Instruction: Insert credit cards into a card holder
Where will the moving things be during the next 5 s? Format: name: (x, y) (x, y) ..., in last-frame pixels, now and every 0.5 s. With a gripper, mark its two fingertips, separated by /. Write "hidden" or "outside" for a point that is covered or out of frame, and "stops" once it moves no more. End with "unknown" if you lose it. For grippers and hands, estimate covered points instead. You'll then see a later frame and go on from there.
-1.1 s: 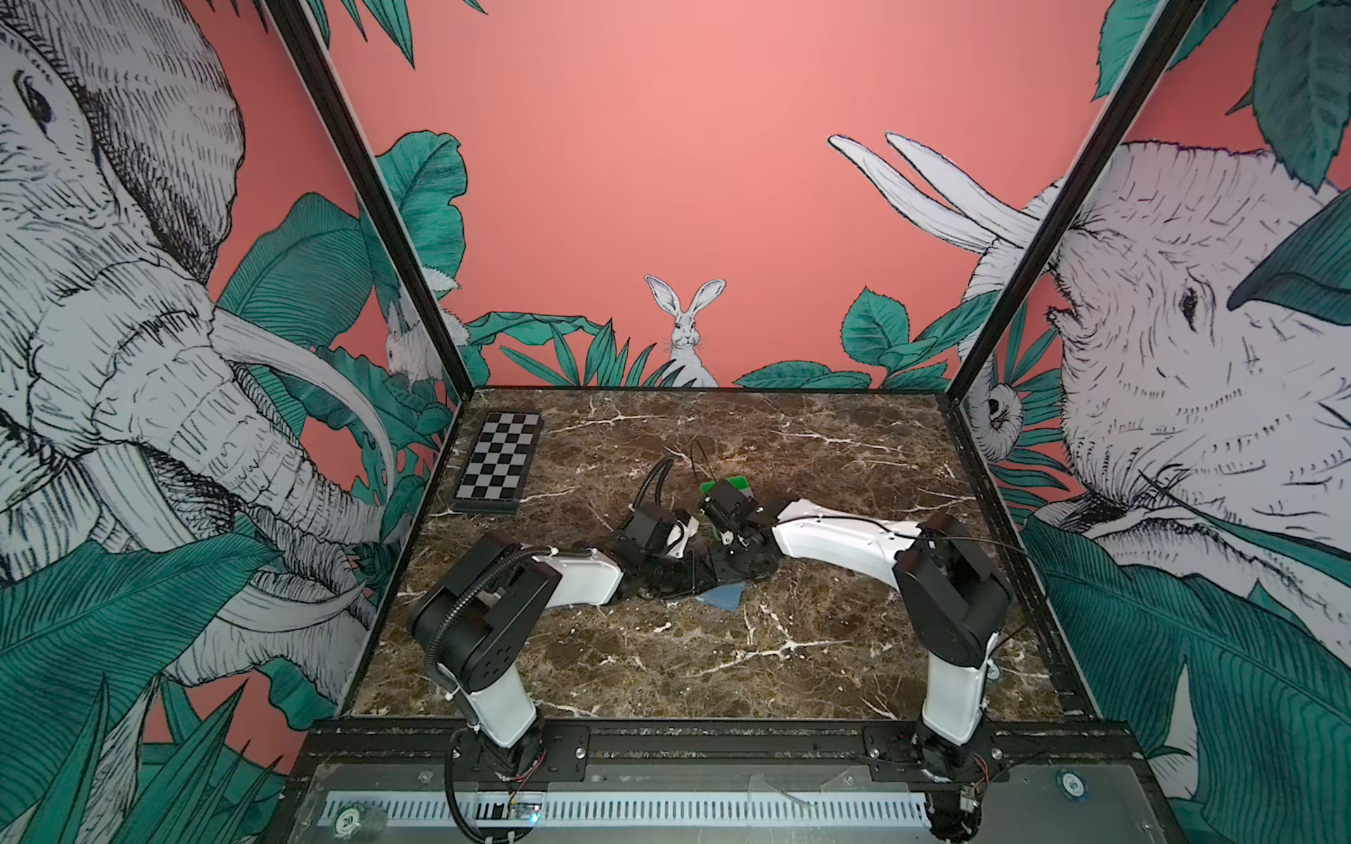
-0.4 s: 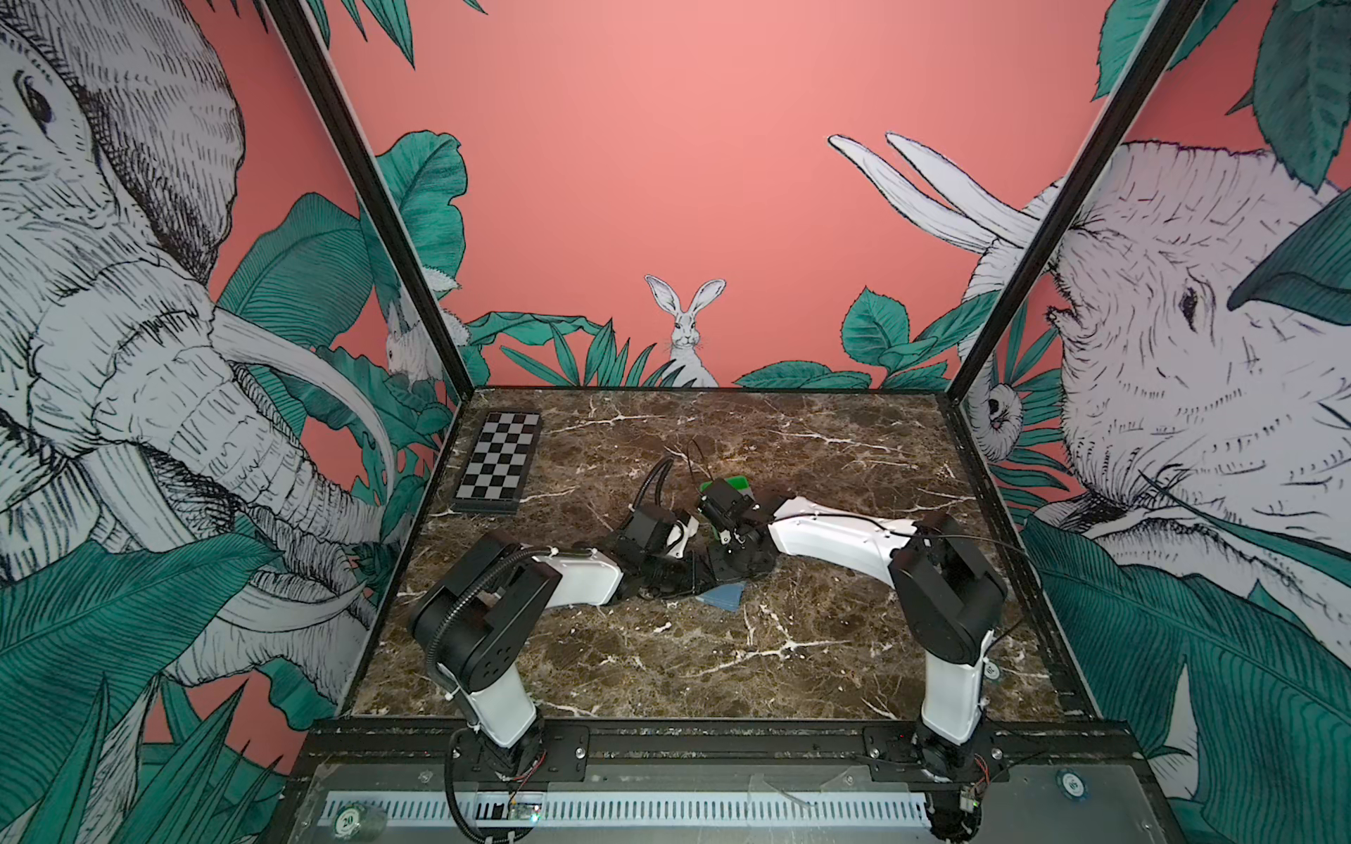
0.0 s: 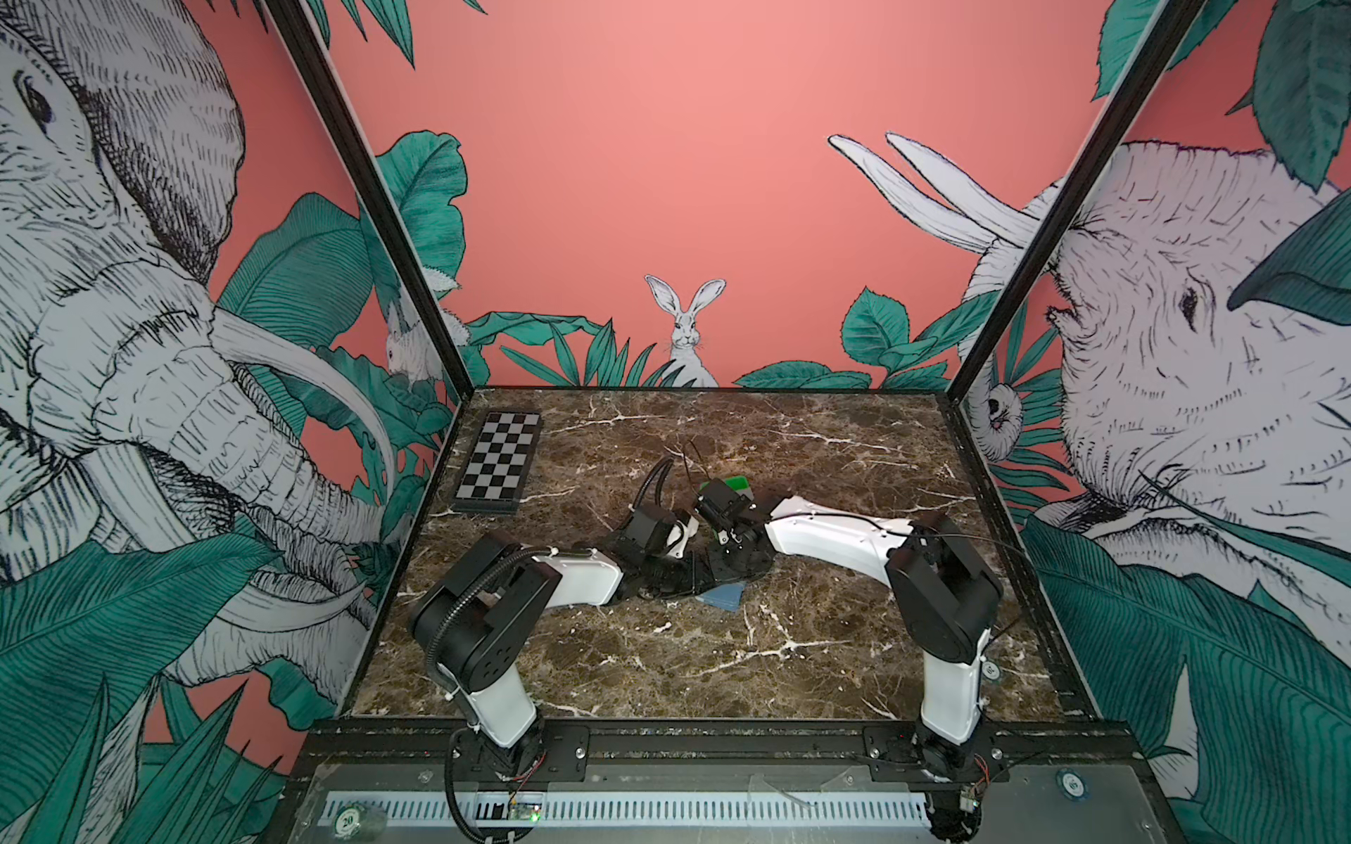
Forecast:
robot's left gripper: (713, 585)/(718, 584) (713, 585)/(718, 584) (713, 585)/(718, 584) (713, 585)/(719, 583) (711, 584)/(717, 583) (701, 547)/(718, 545) (627, 513)/(670, 507) (573, 493)/(623, 493) (518, 500)/(571, 500) (508, 508)/(558, 506) (519, 500)/(568, 502)
robot's right gripper: (724, 571)/(725, 571) (724, 571)/(725, 571) (725, 571)/(725, 571) (729, 565)/(731, 565) (736, 564)/(750, 560) (743, 549)/(783, 540) (789, 530)/(840, 525) (833, 512)/(887, 509) (871, 501)/(925, 506) stops

